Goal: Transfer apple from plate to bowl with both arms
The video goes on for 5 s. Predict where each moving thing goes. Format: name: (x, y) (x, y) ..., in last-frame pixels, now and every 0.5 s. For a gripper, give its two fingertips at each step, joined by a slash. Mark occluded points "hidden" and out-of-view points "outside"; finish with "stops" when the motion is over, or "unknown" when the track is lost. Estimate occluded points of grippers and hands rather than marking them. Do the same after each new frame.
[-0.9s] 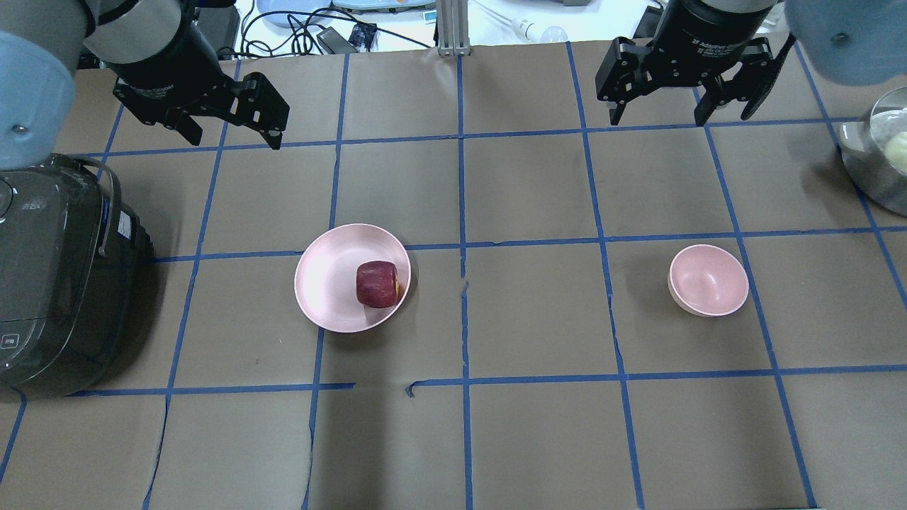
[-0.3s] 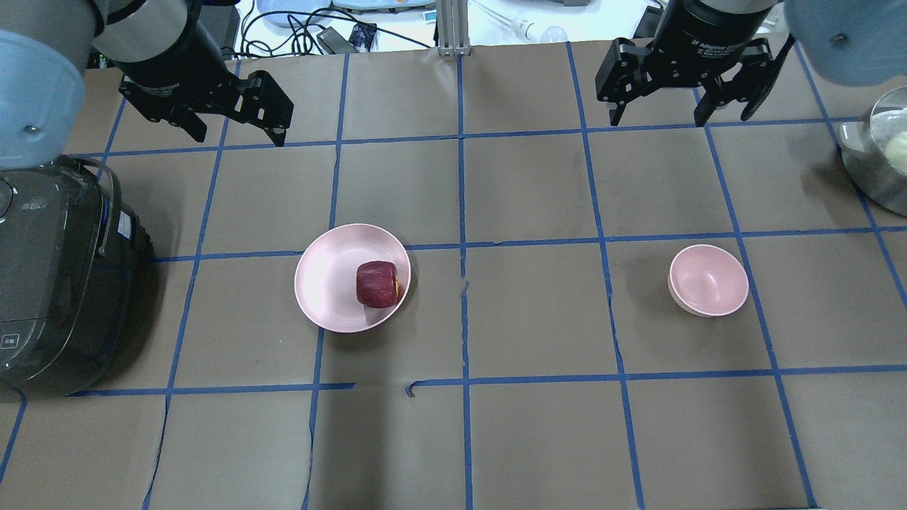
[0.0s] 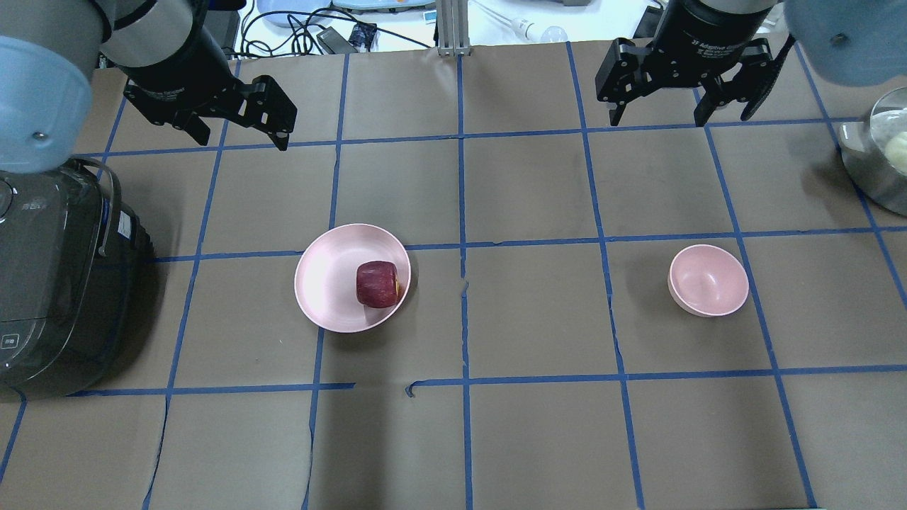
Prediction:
red apple: (377, 283) (377, 283) (377, 283) (377, 283) (377, 283) (377, 283) (377, 283) (377, 282) (375, 276) (372, 259) (372, 227)
small pink bowl: (707, 281) (707, 281) (707, 281) (707, 281) (707, 281) (707, 281) (707, 281) (707, 281) (707, 281) (711, 282) (675, 274)
robot's left gripper: (210, 140)/(283, 144) (213, 140)/(286, 144) (216, 142)/(288, 147) (221, 148)/(292, 152) (260, 168)/(328, 170) (318, 224)/(375, 225) (352, 254)/(405, 255) (355, 271)/(406, 273) (360, 267)/(401, 269) (358, 244)/(395, 244) (354, 205)/(391, 205)
robot's right gripper: (615, 120)/(693, 122) (615, 120)/(693, 122) (615, 120)/(693, 122) (615, 120)/(692, 122) (615, 120)/(693, 122) (623, 116)/(701, 119) (678, 133)/(752, 131) (725, 213)/(787, 214) (713, 288)/(761, 287) (729, 299)/(739, 299) (717, 283)/(721, 283)

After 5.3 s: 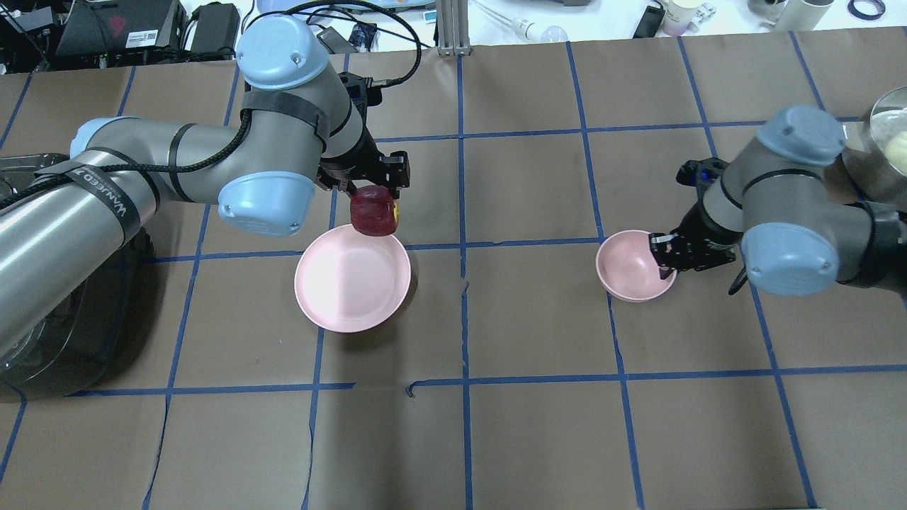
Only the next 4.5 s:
red apple: (374, 210) (391, 212) (408, 215) (460, 227) (527, 242) (538, 255) (549, 266) (553, 274) stops
small pink bowl: (635, 265) (596, 268) (558, 271) stops
robot's left gripper: (358, 195)/(396, 193) (368, 194)/(405, 189) (385, 201)/(423, 193) (440, 214)/(479, 203) (504, 231)/(543, 217) (517, 244)/(552, 227) (526, 260)/(561, 244) (521, 254)/(572, 232) (426, 208)/(481, 197) (275, 179)/(338, 179)
robot's right gripper: (663, 280)/(666, 280) (584, 286)/(587, 287) (564, 272)/(584, 277) (573, 207)/(632, 218) (594, 140)/(671, 152) (603, 133)/(683, 142) (603, 132)/(682, 134) (611, 131)/(691, 131) stops

